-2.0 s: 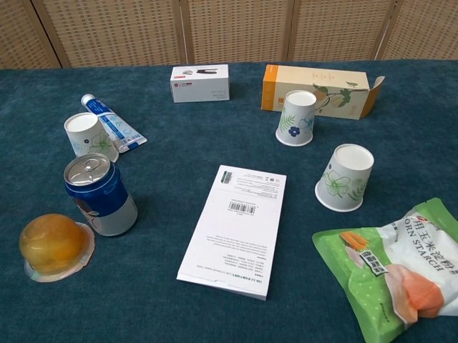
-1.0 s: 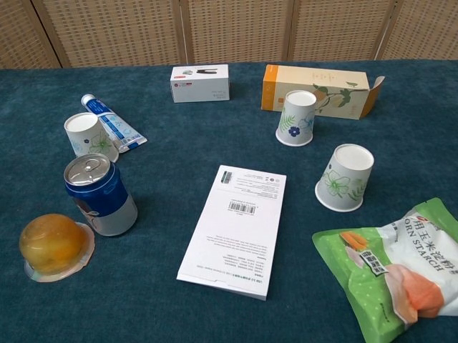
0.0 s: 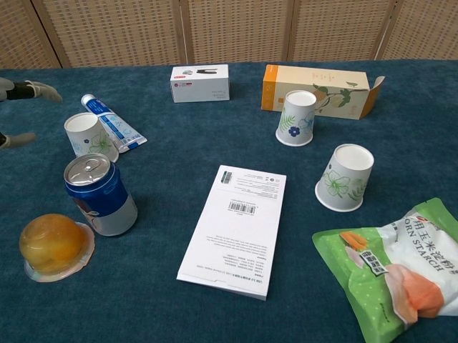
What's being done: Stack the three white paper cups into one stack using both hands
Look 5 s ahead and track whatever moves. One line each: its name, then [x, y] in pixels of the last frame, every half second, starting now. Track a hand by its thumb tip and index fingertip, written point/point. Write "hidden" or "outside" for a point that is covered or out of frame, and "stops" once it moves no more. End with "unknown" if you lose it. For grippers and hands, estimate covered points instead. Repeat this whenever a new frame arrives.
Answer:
white floral paper cup: [92, 138] [92, 138] [92, 138] [91, 136] [91, 133] [96, 89] [108, 60] [154, 53] [195, 56] [225, 60] [250, 66]
left robot hand: [35, 136]/[61, 99] [74, 141]/[96, 106] [89, 146]/[114, 109] [91, 142]/[114, 114] [90, 136]/[110, 119] [91, 88]/[114, 69] [102, 58]/[128, 38] [149, 50]/[172, 31] [191, 54]/[214, 35] [223, 59]/[244, 40] [250, 65]/[270, 47]

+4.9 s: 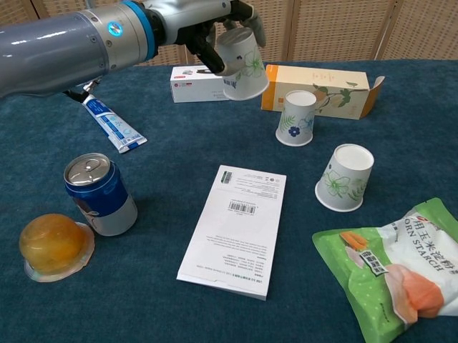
white floral paper cup: [243, 65] [278, 72] [298, 71] [298, 87] [298, 109] stops
left robot hand: [243, 64]/[263, 45] [280, 71]/[299, 54] [303, 70]/[320, 54] [301, 79]/[322, 54] [296, 85]/[327, 42] [235, 75]/[272, 22] [116, 79]/[155, 16] [30, 82]/[62, 14] [0, 75]/[21, 5] outside outside
right robot hand: outside outside outside outside outside outside outside outside [437, 85]/[400, 11] [390, 99]/[347, 32] [359, 110]/[317, 51]

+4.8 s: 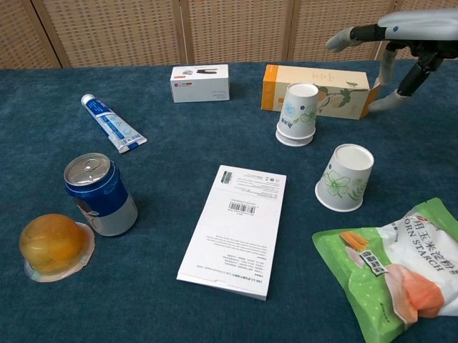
white floral paper cup: [298, 111] [298, 111] [298, 111] [298, 111] [305, 120] [315, 127] [326, 113] [344, 97] [378, 93] [399, 110] [391, 122]
white floral paper cup: [296, 119] [296, 119] [296, 119] [296, 119] [304, 125] [314, 130] [324, 116] [343, 100] [376, 96] [397, 113] [389, 125]
right robot hand: [369, 108]/[327, 46] [343, 113]/[303, 57] [327, 119]/[287, 70] [315, 126]/[278, 80] [315, 133]/[281, 96] [319, 135]/[297, 114] [330, 121]/[310, 101] [350, 106]/[327, 83] [384, 102]/[358, 77] [408, 121]/[376, 96] [400, 134]/[367, 108]

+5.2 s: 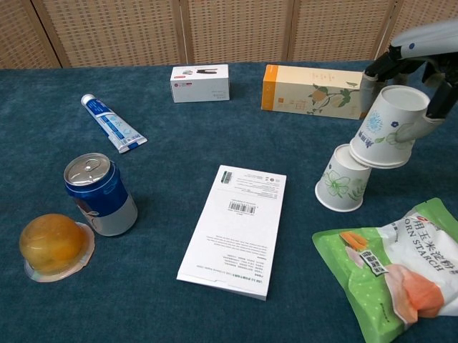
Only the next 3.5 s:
white floral paper cup: [389, 126] [374, 133] [369, 140] [351, 168] [349, 173] stops
white floral paper cup: [386, 129] [373, 135] [368, 143] [349, 171] [348, 176] stops
right robot hand: [397, 138]/[364, 111] [384, 145]/[351, 116] [378, 152]/[339, 119] [386, 162]/[334, 115] [400, 144]/[350, 92] [433, 113]/[389, 56] outside outside

